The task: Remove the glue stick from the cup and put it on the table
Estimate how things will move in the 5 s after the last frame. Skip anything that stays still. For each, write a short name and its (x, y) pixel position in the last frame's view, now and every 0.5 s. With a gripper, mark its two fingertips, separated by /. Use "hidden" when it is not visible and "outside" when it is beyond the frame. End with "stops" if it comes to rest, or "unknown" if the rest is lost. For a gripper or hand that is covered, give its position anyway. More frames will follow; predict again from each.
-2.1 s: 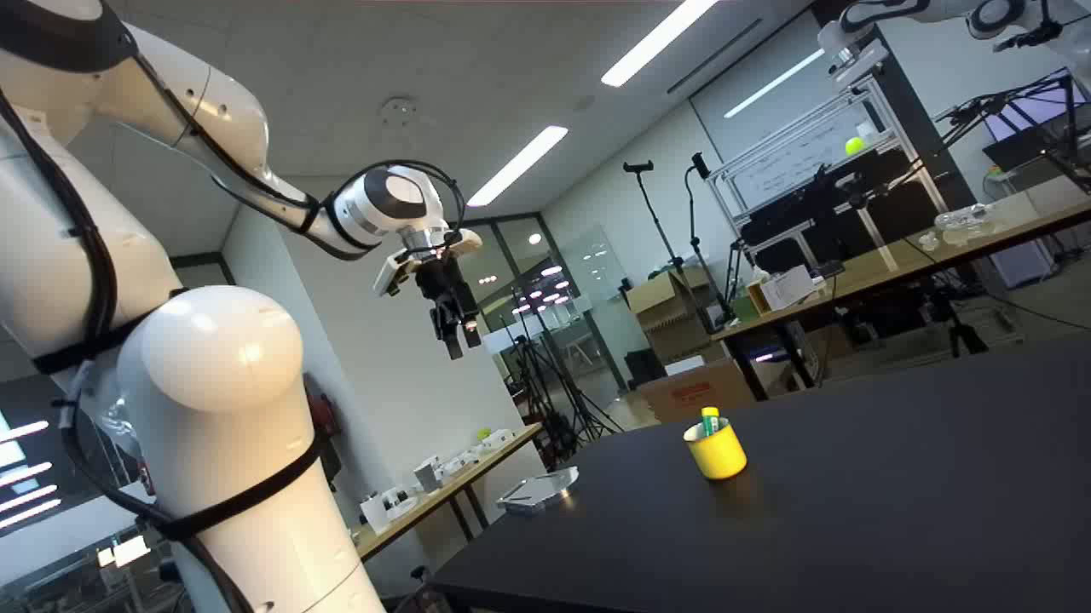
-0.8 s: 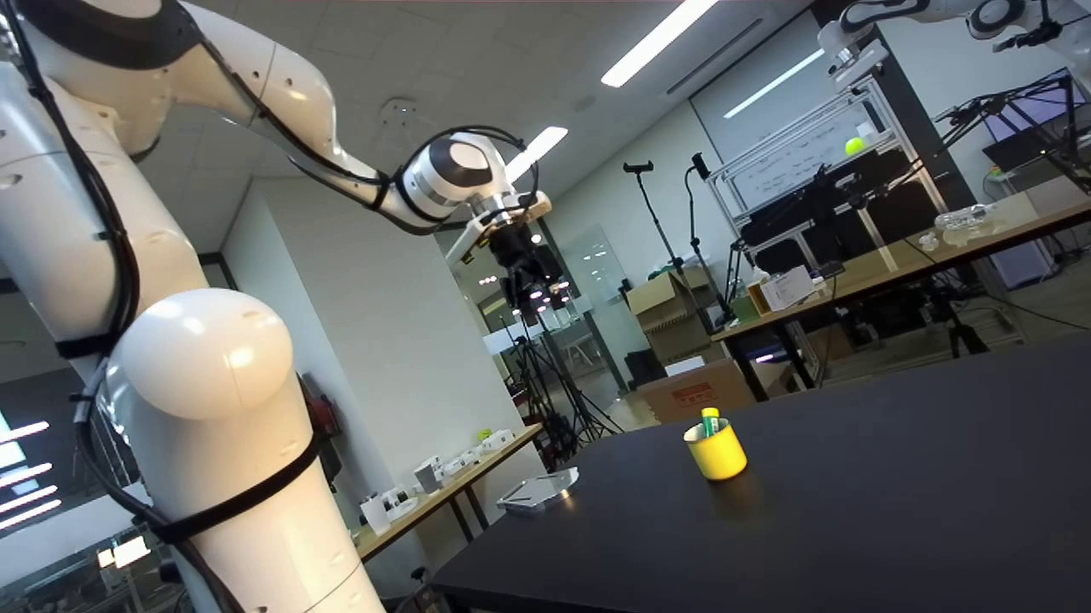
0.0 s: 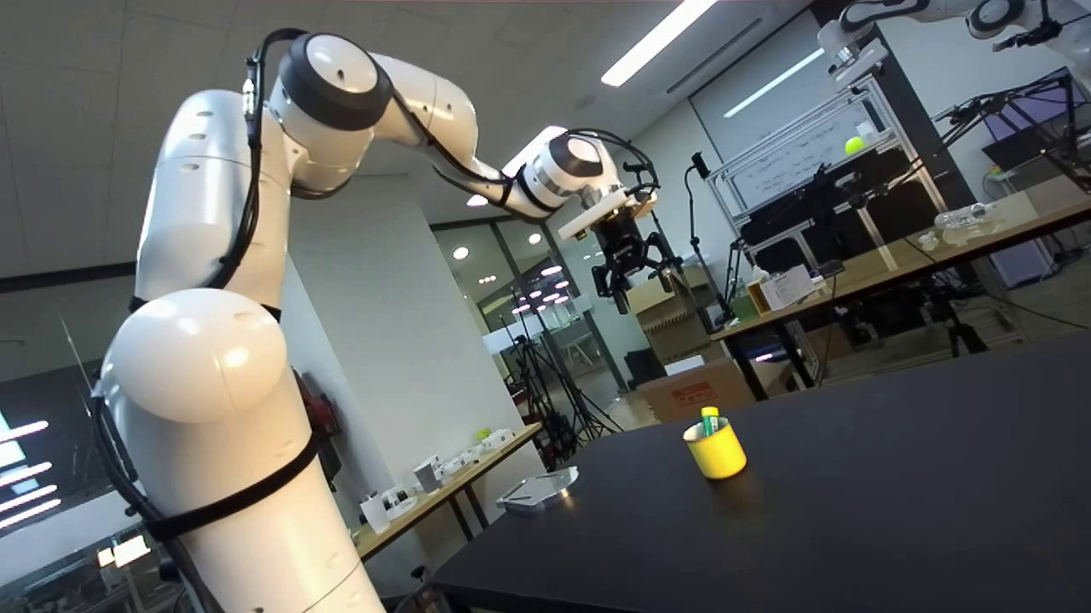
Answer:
green and yellow glue stick: (714, 439) (714, 439) (714, 439) (714, 439) (714, 439) (714, 439) (714, 434) (711, 394) (707, 355) (728, 324) (769, 305)
gripper: (667, 292)/(626, 313) (676, 294)/(634, 312) (699, 292)/(657, 311) (726, 328)/(683, 343) (728, 375)/(685, 385) (732, 402)/(688, 410) (724, 416)/(700, 419) (717, 407)/(701, 409) (701, 351)/(686, 355) (729, 286)/(714, 293) (771, 279)/(755, 288)

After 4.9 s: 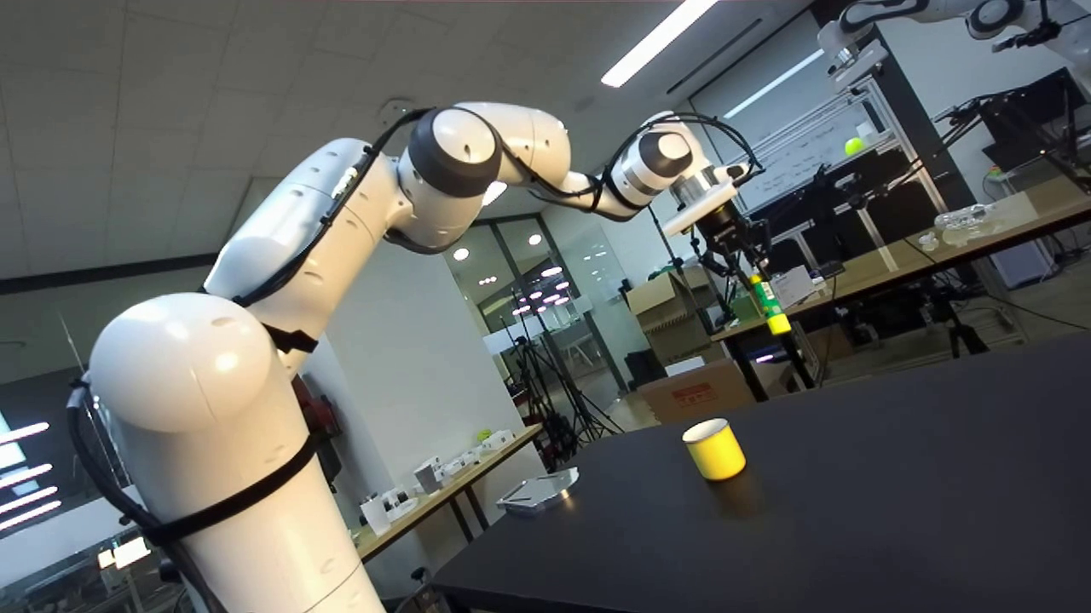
green and yellow glue stick: (769, 305) (769, 305) (797, 303) (842, 333) (859, 354) (847, 375) (843, 382) (840, 388) (837, 394) (839, 395) (858, 400)
gripper: (768, 279)/(752, 287) (768, 280)/(752, 288) (795, 278)/(778, 285) (845, 311)/(826, 315) (862, 332)/(843, 335) (844, 353)/(827, 356) (826, 363)/(811, 366) (829, 369)/(814, 372) (833, 371)/(817, 374) (833, 372)/(818, 375) (851, 376)/(835, 379)

